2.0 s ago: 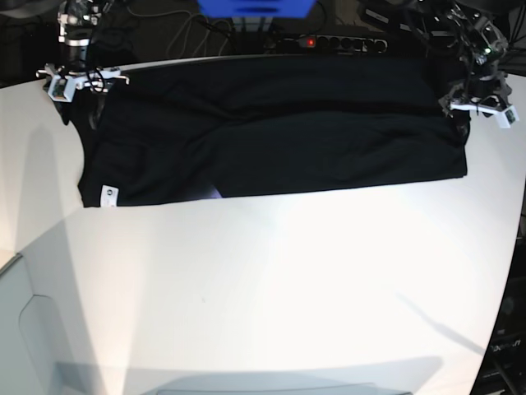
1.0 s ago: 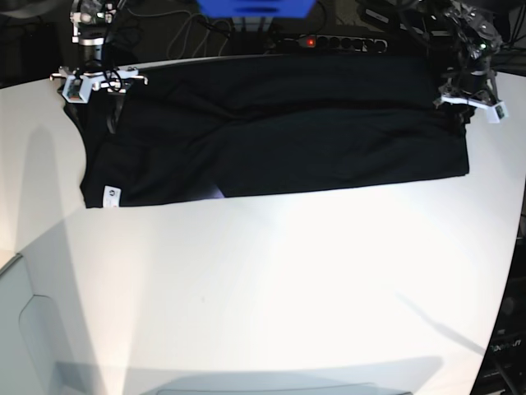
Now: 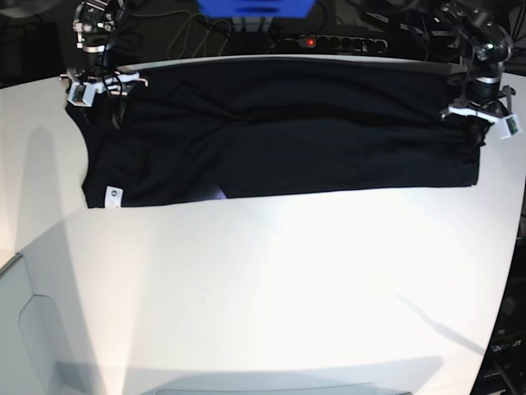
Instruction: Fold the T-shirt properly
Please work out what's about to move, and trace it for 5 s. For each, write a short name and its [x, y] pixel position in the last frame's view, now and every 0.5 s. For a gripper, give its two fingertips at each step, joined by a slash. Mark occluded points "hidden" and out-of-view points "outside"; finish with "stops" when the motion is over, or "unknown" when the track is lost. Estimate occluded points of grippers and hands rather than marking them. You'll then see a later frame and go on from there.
black T-shirt: [270, 131] [241, 131] [223, 130] [214, 131] [210, 131] [209, 131] [209, 131] [202, 131] [182, 130] [173, 130] [188, 137]
robot's left gripper: [473, 141]/[471, 142] [368, 151]/[364, 151] [277, 144]/[274, 142] [233, 142]/[229, 140] [217, 143]/[214, 141] [216, 143]/[207, 137] [249, 158]/[221, 137] [269, 128]/[262, 123] [207, 114]/[203, 109] [270, 142]/[264, 138] [309, 165]/[303, 162]
robot's right gripper: [121, 124]/[96, 122] [120, 125]/[96, 122] [120, 125]/[96, 123] [120, 126]/[96, 123] [120, 126]/[96, 123] [120, 126]/[96, 123] [120, 126]/[96, 123] [120, 128]/[95, 125] [112, 141]/[86, 140] [112, 139]/[86, 137] [116, 131]/[90, 129]

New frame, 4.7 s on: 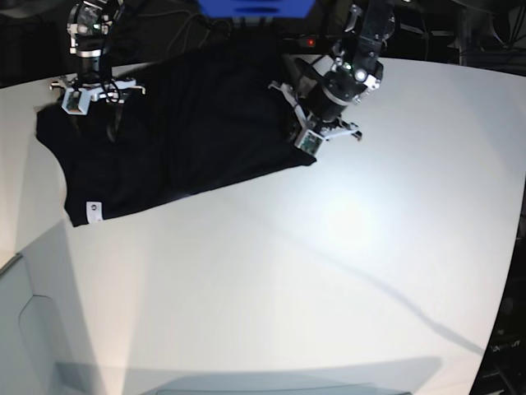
black T-shirt: [173, 130] [197, 142] [208, 146] [209, 148] [215, 150] [217, 146] [227, 147] [245, 148] [283, 148] [308, 149] [314, 148]
robot's left gripper: [293, 138]/[288, 135] [327, 180]/[322, 177] [337, 206]/[331, 204] [332, 159]/[327, 156] [351, 163]/[345, 161] [353, 163]/[347, 161] [397, 174]/[391, 173] [380, 168]/[375, 167] [366, 172]/[361, 171] [369, 172]/[364, 171] [399, 166]/[394, 166]
robot's right gripper: [114, 138]/[88, 136] [115, 133]/[88, 131] [109, 154]/[80, 151] [106, 173]/[78, 173] [112, 170]/[88, 169] [112, 166]/[109, 167] [120, 181]/[116, 182] [196, 172]/[193, 174] [305, 168]/[302, 171] [371, 146]/[369, 150] [373, 150]/[371, 153]

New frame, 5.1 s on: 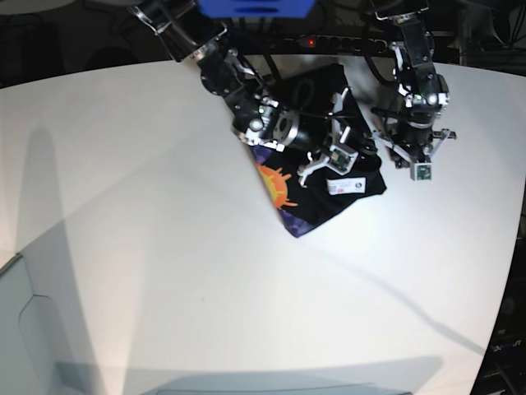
robot's left gripper: [403, 166]/[398, 166] [435, 157]/[429, 158] [474, 146]/[469, 148] [488, 164]/[483, 167] [507, 151]/[502, 153] [518, 143]/[514, 146] [520, 142]/[516, 145] [521, 142]/[517, 145] [484, 154]/[455, 161] [394, 172]/[358, 161] [369, 187]/[334, 169]
robot's right gripper: [374, 151]/[372, 154] [371, 151]/[369, 155] [371, 167]/[351, 196] [307, 148]/[284, 171] [310, 141]/[287, 164] [316, 124]/[298, 144] [331, 112]/[330, 113] [338, 67]/[336, 70] [311, 107]/[301, 120] [304, 118]/[293, 131] [303, 122]/[292, 135]

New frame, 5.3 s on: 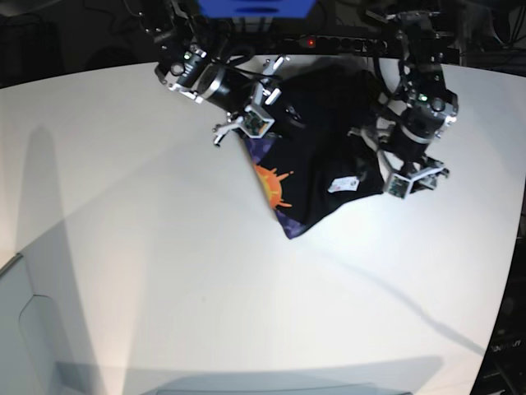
robot's left gripper: [393, 191]/[359, 175] [423, 193]/[389, 179] [367, 174]/[339, 148] [413, 200]/[379, 187] [469, 159]/[436, 160] [435, 173]/[401, 173] [406, 201]/[371, 197] [387, 192]/[385, 192] [405, 189]/[403, 189] [434, 172]/[406, 176] [437, 140]/[410, 145]
robot's right gripper: [302, 123]/[291, 136] [303, 125]/[292, 139] [303, 128]/[292, 141] [303, 131]/[292, 144] [298, 140]/[287, 153] [270, 160]/[251, 175] [270, 158]/[251, 173] [270, 158]/[251, 173] [270, 158]/[251, 174] [271, 145]/[248, 164] [272, 123]/[250, 140]

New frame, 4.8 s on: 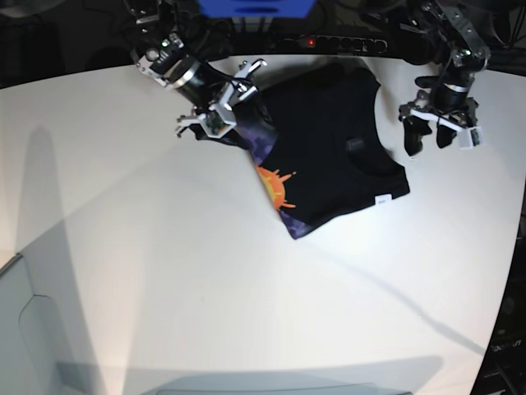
black T-shirt: [321, 147] [320, 147] [309, 146] [297, 146] [280, 147] [280, 147] [280, 148] [282, 152] [274, 164] [241, 180] [199, 161]
robot's left gripper: [438, 145]/[411, 150] [437, 132]/[409, 137] [437, 127]/[410, 132] [438, 127]/[411, 131] [417, 111]/[387, 114] [359, 118]/[334, 124] [336, 126]/[322, 131] [328, 134]/[326, 134] [329, 181]/[326, 180] [271, 218]/[270, 215] [193, 198]/[194, 196]
robot's right gripper: [272, 126]/[249, 145] [267, 124]/[253, 135] [250, 138]/[245, 142] [232, 145]/[227, 148] [227, 142]/[200, 156] [227, 152]/[198, 169] [223, 150]/[195, 167] [224, 150]/[195, 167] [200, 157]/[171, 172] [130, 158]/[100, 164] [97, 146]/[69, 144]

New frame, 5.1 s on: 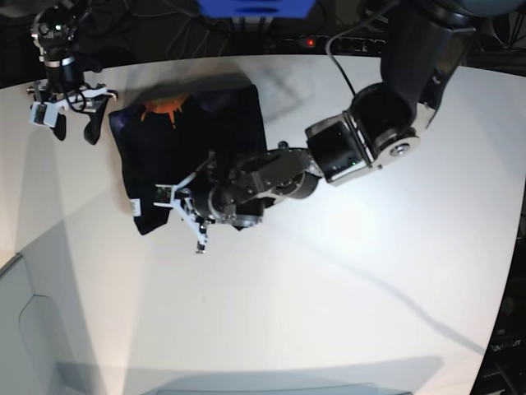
black T-shirt: [191, 156] [195, 155] [195, 153] [195, 153] [195, 152] [195, 146] stops
robot's left gripper: [189, 197]/[189, 194] [184, 217]/[185, 206] [220, 270]/[218, 259] [421, 241]/[411, 237] [453, 187]/[443, 185] [431, 186]/[420, 184] [342, 192]/[332, 190] [400, 180]/[389, 179] [337, 222]/[303, 212] [257, 224]/[227, 220] [248, 224]/[240, 223]
robot's right gripper: [94, 143]/[66, 140] [92, 143]/[64, 139] [121, 157]/[91, 158] [216, 144]/[206, 150] [223, 114]/[221, 115] [220, 92]/[219, 93] [218, 89]/[216, 89] [230, 154]/[229, 155] [152, 175]/[148, 176] [95, 166]/[87, 166] [96, 166]/[88, 167]

